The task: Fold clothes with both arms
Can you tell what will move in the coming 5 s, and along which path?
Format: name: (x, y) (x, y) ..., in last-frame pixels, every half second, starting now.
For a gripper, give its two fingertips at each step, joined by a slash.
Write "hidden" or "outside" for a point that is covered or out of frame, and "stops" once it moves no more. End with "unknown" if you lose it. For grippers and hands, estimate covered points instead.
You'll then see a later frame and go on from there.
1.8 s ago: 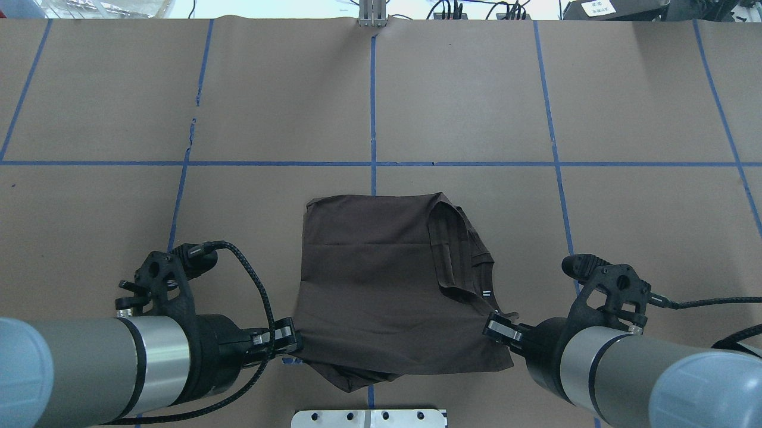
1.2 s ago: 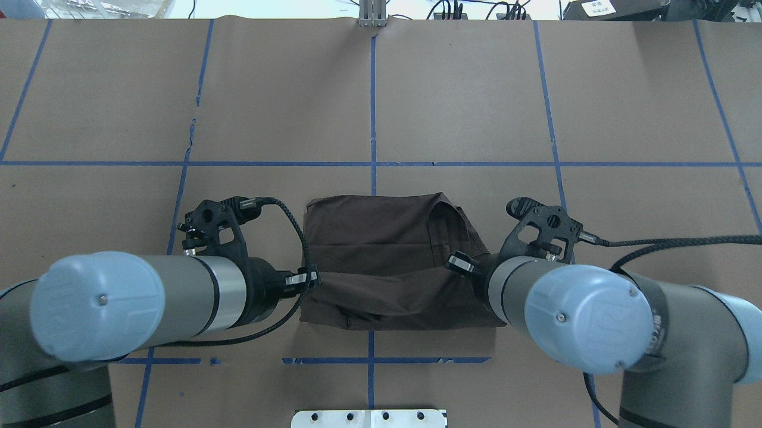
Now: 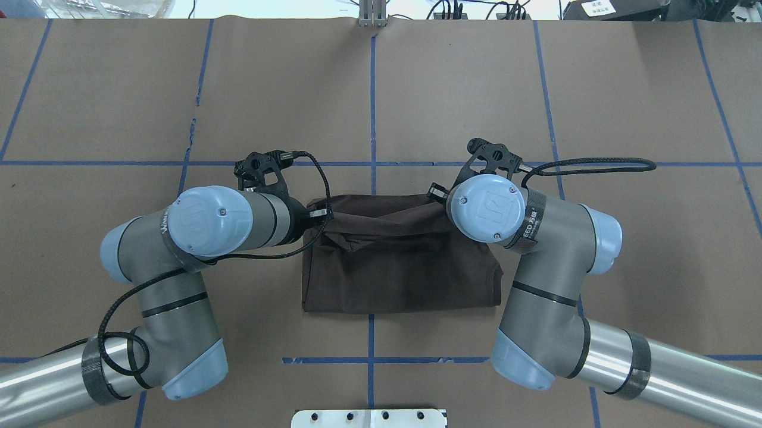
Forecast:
robot's left gripper: (318, 219)/(318, 219) (316, 213)/(318, 212) (290, 206)/(323, 204) (274, 201)/(317, 201) (261, 194)/(303, 197) (258, 194)/(300, 197) (258, 194)/(300, 197) (259, 197)/(301, 198) (286, 231)/(329, 231) (309, 257)/(352, 259) (313, 252)/(356, 254)
robot's right gripper: (457, 205)/(458, 205) (460, 201)/(461, 201) (440, 193)/(468, 201) (400, 213)/(446, 221) (386, 231)/(431, 229) (396, 233)/(439, 227) (418, 196)/(461, 189) (442, 129)/(484, 125) (445, 108)/(488, 106) (450, 111)/(493, 109) (452, 112)/(495, 110)

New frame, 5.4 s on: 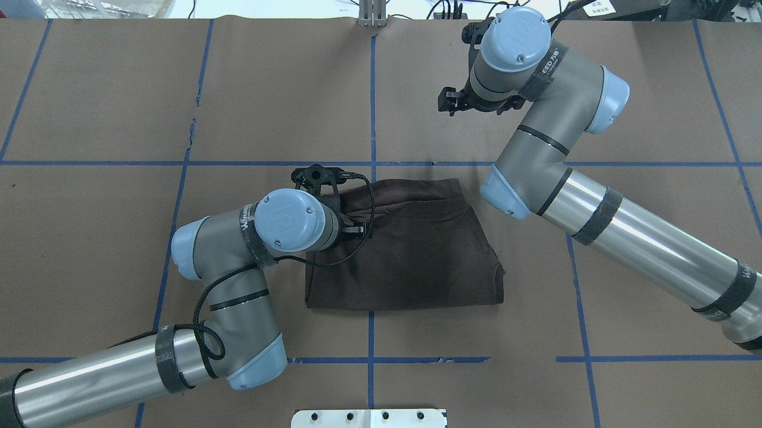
robot's left gripper: (316, 234)/(358, 233) (300, 176)/(341, 172) (278, 140)/(319, 138) (289, 175)/(331, 175) (304, 208)/(341, 206) (301, 197)/(326, 194) (302, 198)/(319, 196) (312, 195)/(323, 194) (316, 196)/(318, 196) (306, 186)/(307, 186) (302, 176)/(311, 175)

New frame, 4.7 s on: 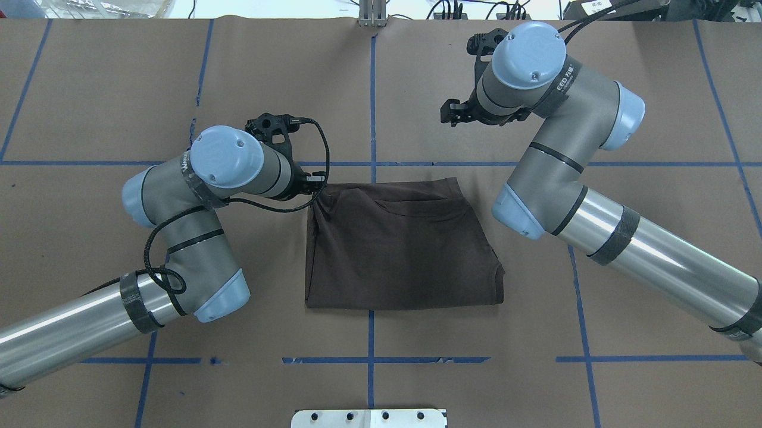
dark brown shirt: (400, 246) (400, 246) (400, 246) (393, 243) (372, 231) (351, 220) stops
robot's left gripper: (302, 179)/(303, 179) (302, 185)/(323, 183) (316, 209)/(333, 207) (313, 203)/(313, 203) (286, 176)/(287, 176) (265, 161)/(282, 162) (173, 146)/(215, 156) (12, 127)/(55, 149) outside outside outside
robot's right gripper: (455, 123)/(498, 122) (455, 123)/(498, 122) (455, 123)/(499, 121) (456, 123)/(499, 122) (455, 123)/(499, 122) (456, 126)/(500, 125) (508, 114)/(552, 110) (646, 106)/(689, 93) outside outside outside

